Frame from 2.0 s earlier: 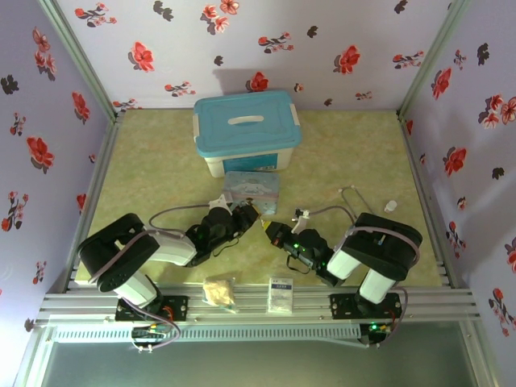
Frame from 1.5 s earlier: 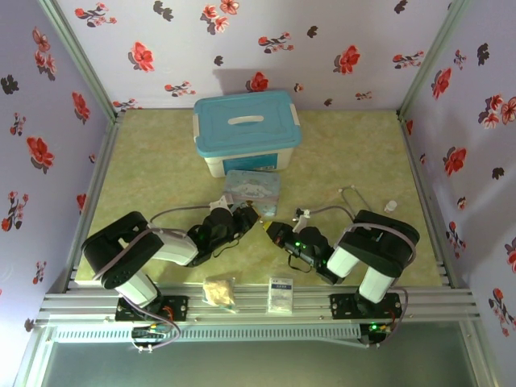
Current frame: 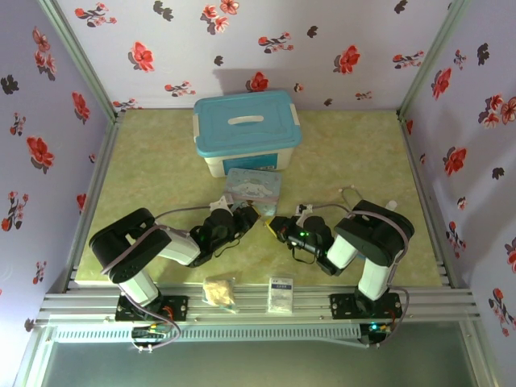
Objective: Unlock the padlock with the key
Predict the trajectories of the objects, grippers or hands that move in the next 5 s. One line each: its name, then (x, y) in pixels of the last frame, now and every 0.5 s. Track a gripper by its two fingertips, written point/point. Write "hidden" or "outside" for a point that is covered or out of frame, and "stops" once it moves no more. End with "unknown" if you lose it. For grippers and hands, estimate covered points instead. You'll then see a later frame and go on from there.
brass padlock: (254, 208) (254, 208) (254, 208) (254, 208) (255, 209) (257, 212) (258, 213) (257, 214) (256, 214) (253, 216) (250, 221)
small metal key: (264, 220) (263, 219) (262, 217) (261, 216) (262, 218) (265, 222) (265, 224) hidden hidden hidden (257, 235)
robot's left gripper: (258, 213)/(259, 212) (258, 213)/(259, 211) (258, 212)/(259, 211) (258, 210)/(260, 209) (258, 214)/(259, 213) (261, 216)/(262, 214) (262, 216)/(263, 215) (262, 217)/(263, 216) (261, 218)/(263, 216) (260, 218)/(262, 217) (256, 225)/(258, 224)
robot's right gripper: (267, 221)/(267, 221) (265, 222)/(265, 222) (263, 219)/(263, 219) (263, 217)/(263, 217) (262, 219)/(263, 222) (269, 217)/(278, 221) (271, 233)/(281, 226) (263, 230)/(268, 222) (264, 225)/(265, 223) (264, 226)/(264, 226) (269, 226)/(278, 219)

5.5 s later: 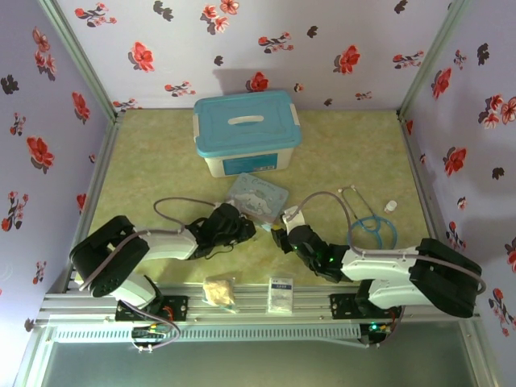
brass padlock: (248, 227) (246, 227) (245, 228) (244, 229) (244, 230) (244, 229) (244, 226) (244, 226) (244, 226) (246, 226) (257, 232)
small metal key: (254, 239) hidden hidden hidden (240, 242) (240, 240) (240, 237) hidden hidden (245, 241) (255, 247)
robot's left gripper: (252, 229)/(254, 228) (245, 232)/(248, 231) (237, 231)/(242, 232) (236, 232)/(245, 235) (235, 229)/(251, 234) (209, 201)/(233, 199) (214, 194)/(235, 192) (216, 205)/(234, 204) (212, 211)/(229, 209) (211, 212)/(229, 210) (218, 200)/(237, 199)
robot's right gripper: (276, 225)/(288, 219) (278, 223)/(290, 219) (279, 223)/(290, 219) (279, 222)/(291, 219) (279, 222)/(292, 218) (244, 235)/(256, 230) (248, 225)/(262, 223) (246, 223)/(259, 223) (242, 226)/(253, 226) (246, 226)/(250, 227) (257, 233)/(260, 233)

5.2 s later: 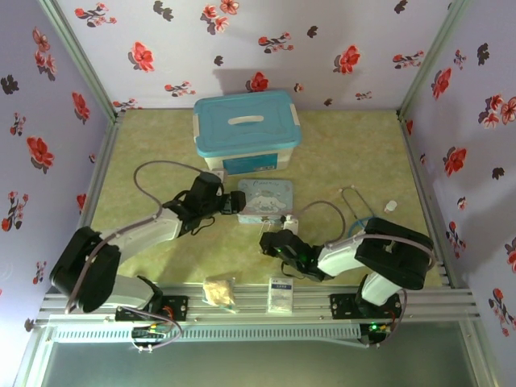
brass padlock: (264, 235) (267, 230) (270, 225) (275, 222) (283, 220) (290, 218) (291, 222) (297, 226) (306, 229) (314, 230) (317, 231)
small metal key: (262, 251) (263, 241) (264, 232) (269, 227) (277, 224) (285, 222) (288, 227) (294, 233) (305, 239) (314, 240) (318, 241)
robot's left gripper: (223, 197)/(243, 197) (236, 199)/(252, 201) (241, 196)/(256, 198) (242, 196)/(256, 197) (240, 196)/(253, 198) (231, 195)/(245, 196) (211, 207)/(227, 209) (209, 198)/(228, 200) (205, 193)/(227, 194) (187, 185)/(214, 183) (145, 185)/(176, 181)
robot's right gripper: (264, 236)/(266, 236) (264, 228)/(266, 229) (269, 220)/(270, 222) (278, 212)/(279, 214) (289, 210)/(290, 212) (291, 214)/(292, 216) (287, 215)/(289, 217) (293, 223)/(295, 224) (306, 228)/(314, 230) (316, 226)/(330, 230) (344, 192)/(373, 195)

